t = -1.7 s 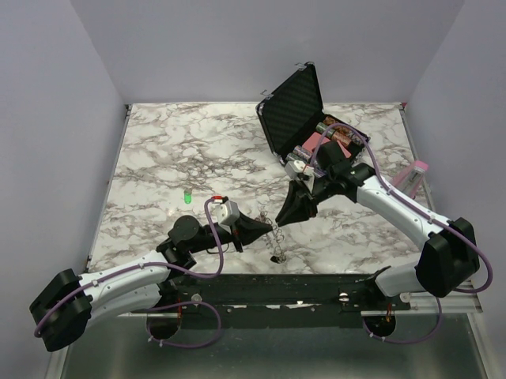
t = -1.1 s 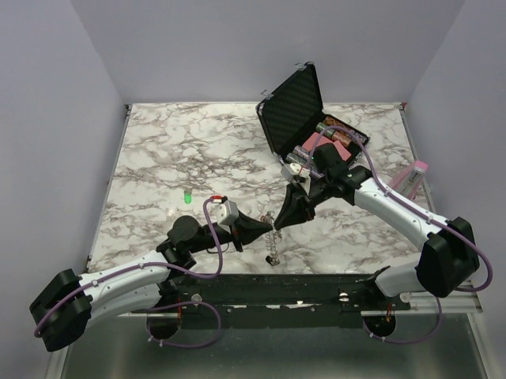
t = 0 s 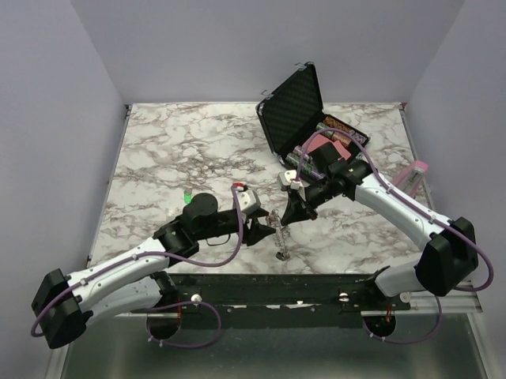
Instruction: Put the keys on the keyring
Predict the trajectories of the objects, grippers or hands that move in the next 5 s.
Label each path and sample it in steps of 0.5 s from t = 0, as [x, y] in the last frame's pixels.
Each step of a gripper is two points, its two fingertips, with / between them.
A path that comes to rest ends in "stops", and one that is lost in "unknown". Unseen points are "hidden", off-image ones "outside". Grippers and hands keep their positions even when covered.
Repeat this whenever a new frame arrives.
robot's left gripper: [270, 214]/[276, 229] [279, 218]/[282, 224] [280, 225]/[281, 227] [279, 227]/[279, 227] [277, 222]/[277, 222] [273, 218]/[273, 218] [274, 217]/[274, 217] [270, 215]/[274, 224] [273, 210]/[278, 228] [280, 224]/[282, 230] [281, 227]/[281, 227]

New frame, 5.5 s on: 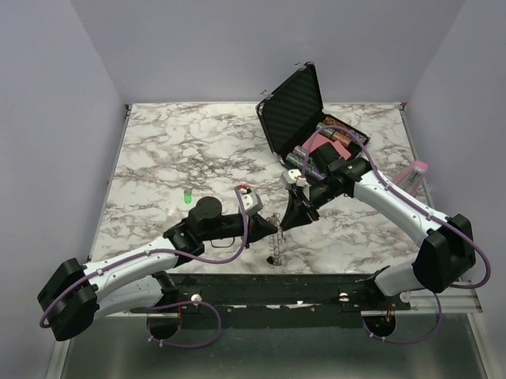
robot's left gripper: [278, 228]/[278, 228] [279, 226]/[279, 226] [276, 221]/[278, 227] [268, 208]/[274, 225] [279, 218]/[281, 225] [282, 225]/[282, 225] [278, 227]/[278, 227] [276, 225]/[276, 225] [277, 223]/[277, 223] stops

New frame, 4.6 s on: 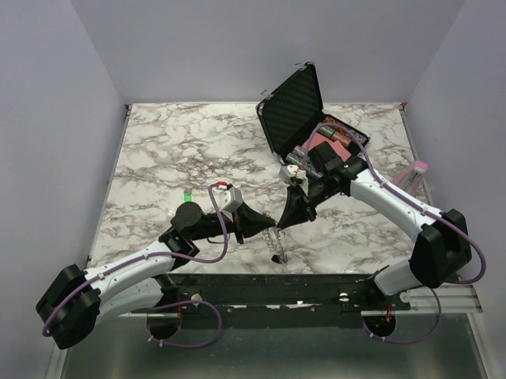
robot's left gripper: [276, 221]/[276, 221] [277, 219]/[277, 219] [275, 223]/[275, 223] [276, 224]/[276, 224] [276, 224]/[276, 224] [274, 222]/[275, 226] [269, 209]/[275, 226] [279, 220]/[281, 226] [283, 226]/[283, 226] [272, 229]/[272, 229] [274, 223]/[274, 223]

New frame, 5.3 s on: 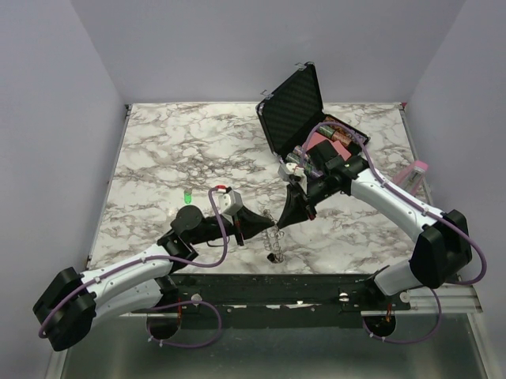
robot's left gripper: [274, 222]/[274, 222] [278, 216]/[278, 216] [276, 215]/[276, 215] [276, 220]/[276, 220] [277, 220]/[277, 220] [277, 220]/[277, 220] [273, 213]/[276, 223] [260, 202]/[269, 226] [277, 215]/[279, 228] [281, 227]/[282, 229] [277, 231]/[277, 231]

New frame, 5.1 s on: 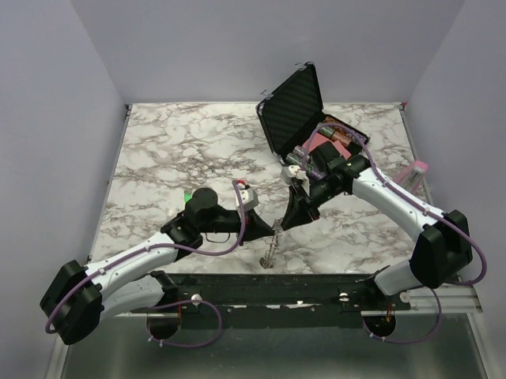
metal keyring holder with keys: [273, 244] [272, 237] [269, 236] [268, 232] [264, 230] [262, 232] [261, 230] [261, 237] [267, 238] stops
robot's left gripper: [275, 232]/[275, 232] [271, 225]/[271, 225] [269, 220]/[269, 220] [267, 217]/[267, 217] [266, 217]/[266, 217] [263, 220]/[263, 220] [262, 218]/[262, 218] [262, 224]/[262, 224] [269, 223]/[269, 223] stops
robot's right gripper: [282, 228]/[281, 226] [279, 229]/[275, 223] [275, 226]/[272, 221] [272, 222]/[271, 219] [270, 220]/[270, 220] [269, 223]/[269, 223] [267, 228]/[266, 227] [273, 222]/[269, 216] [277, 230]/[273, 224] stops

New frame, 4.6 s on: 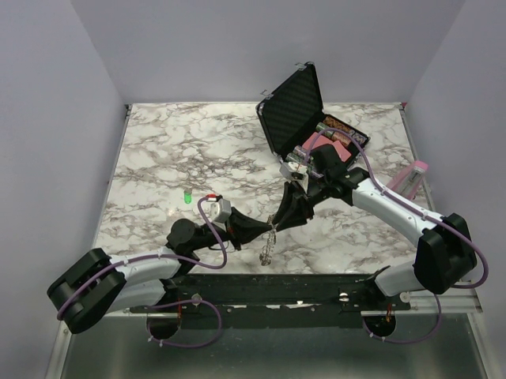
robot's left gripper: [272, 226]/[272, 226] [272, 222]/[272, 222] [272, 222]/[272, 222] [272, 223]/[272, 223] [263, 213]/[268, 230] [267, 213]/[272, 230] [272, 224]/[274, 231] [273, 229]/[273, 229] [268, 230]/[268, 230] [267, 224]/[267, 224] [267, 223]/[267, 223]

